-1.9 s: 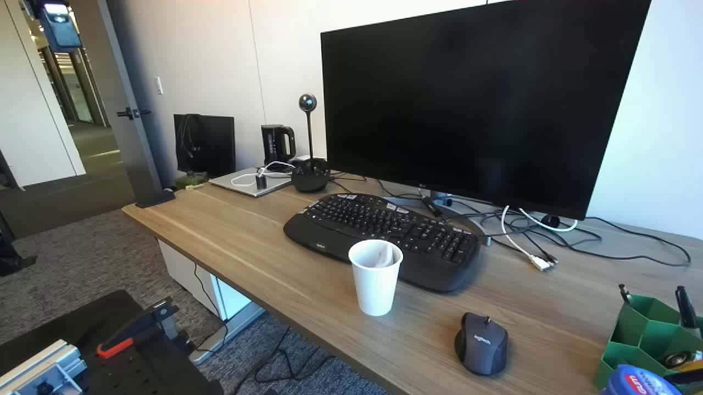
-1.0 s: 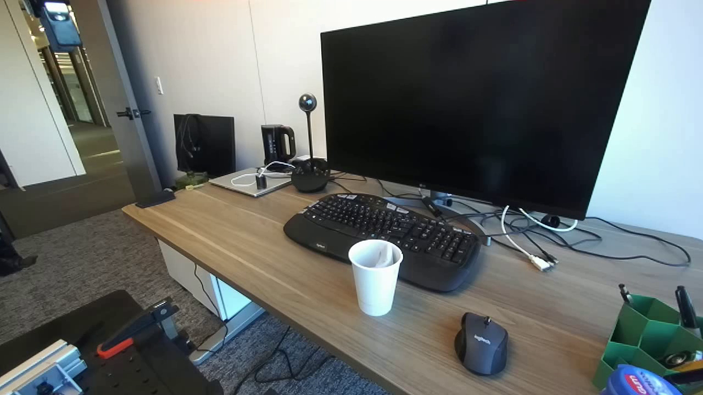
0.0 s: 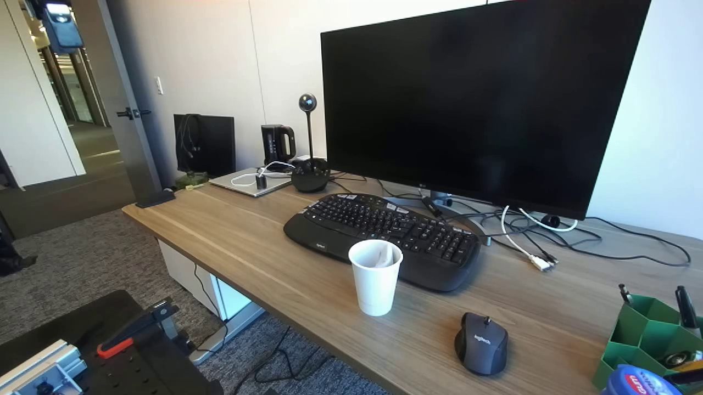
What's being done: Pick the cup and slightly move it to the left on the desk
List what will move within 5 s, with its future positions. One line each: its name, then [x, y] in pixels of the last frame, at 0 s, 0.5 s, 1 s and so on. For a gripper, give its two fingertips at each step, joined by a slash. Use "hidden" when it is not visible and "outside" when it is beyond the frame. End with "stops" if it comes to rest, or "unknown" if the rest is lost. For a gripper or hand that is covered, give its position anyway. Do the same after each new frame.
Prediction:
gripper: [74, 46]/[68, 52] [99, 54]/[98, 62] [126, 54]/[127, 64] [130, 56]/[112, 52] [124, 56]/[90, 56] [131, 39]/[93, 55] [129, 36]/[101, 52] [129, 36]/[101, 52] [141, 50]/[114, 65] [206, 95]/[183, 103] [267, 131]/[240, 129]

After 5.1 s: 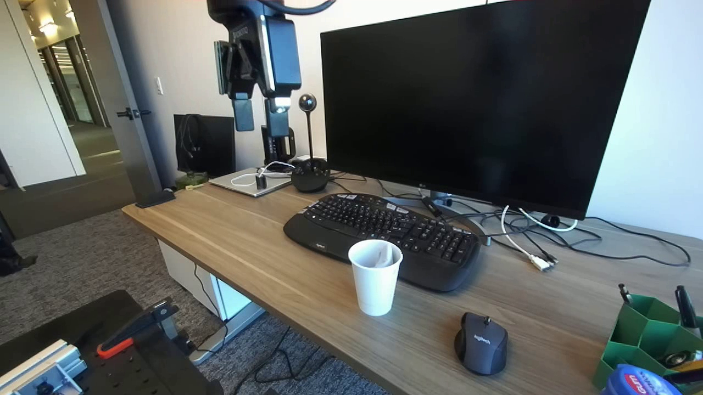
gripper: [280, 136]/[248, 132] [288, 139]/[247, 129] [282, 132]/[239, 120] [304, 139]/[262, 131] [341, 184]/[301, 171] [366, 200]/[325, 186] [375, 208]/[335, 193] [385, 215]/[344, 200] [401, 232]/[359, 216] [397, 237]/[355, 223] [383, 235]/[342, 222]

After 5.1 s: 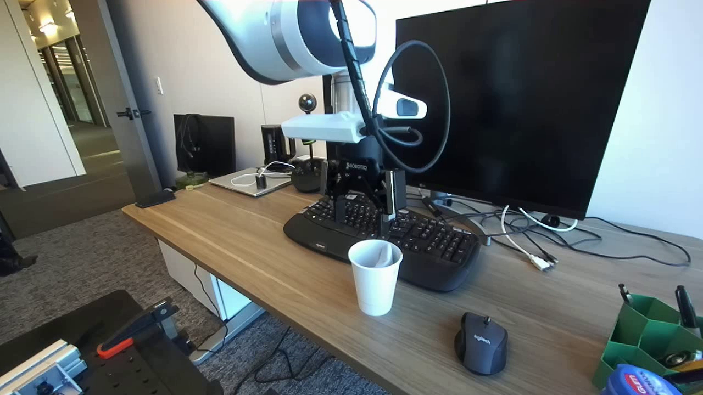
gripper: [382, 235]/[342, 222] [375, 236]/[336, 224] [375, 235]/[336, 223] [376, 240]/[337, 227] [379, 247]/[340, 233] [385, 250]/[347, 237] [384, 246]/[349, 233] [394, 247]/[360, 233] [398, 254]/[363, 240] [397, 254]/[362, 240] [391, 253]/[360, 241]

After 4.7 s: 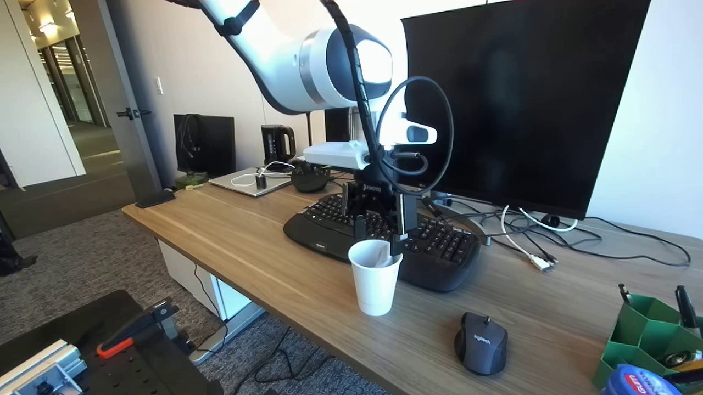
white paper cup: [376, 276] [376, 276] [377, 276] [382, 278] [386, 278] [371, 262] [333, 260] [305, 254] [281, 247] [282, 238] [292, 228]
gripper: [395, 254]/[361, 240] [389, 253]/[360, 242] [386, 254]/[362, 245] [377, 253]/[370, 250] [373, 251]/[371, 250] [359, 237]/[357, 236] [322, 231]/[321, 230] [285, 240]/[283, 240] [264, 228]/[262, 228] [258, 201]/[257, 201] [265, 193]/[263, 193]

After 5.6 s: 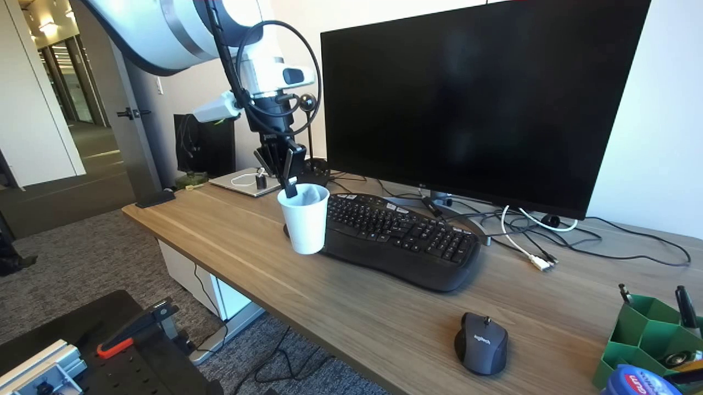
white paper cup: [304, 217] [298, 219] [295, 223] [294, 229] [291, 239] [288, 248] [287, 255] [281, 259] stops
gripper: [293, 196]/[292, 195] [286, 198]/[285, 197] [283, 202]/[282, 201] [282, 208]/[281, 208] [279, 218]/[278, 218] [276, 228]/[275, 227] [277, 230]/[272, 229] [285, 228]/[263, 225] [303, 215]/[273, 211] [337, 204]/[308, 196] [340, 218]/[315, 207]

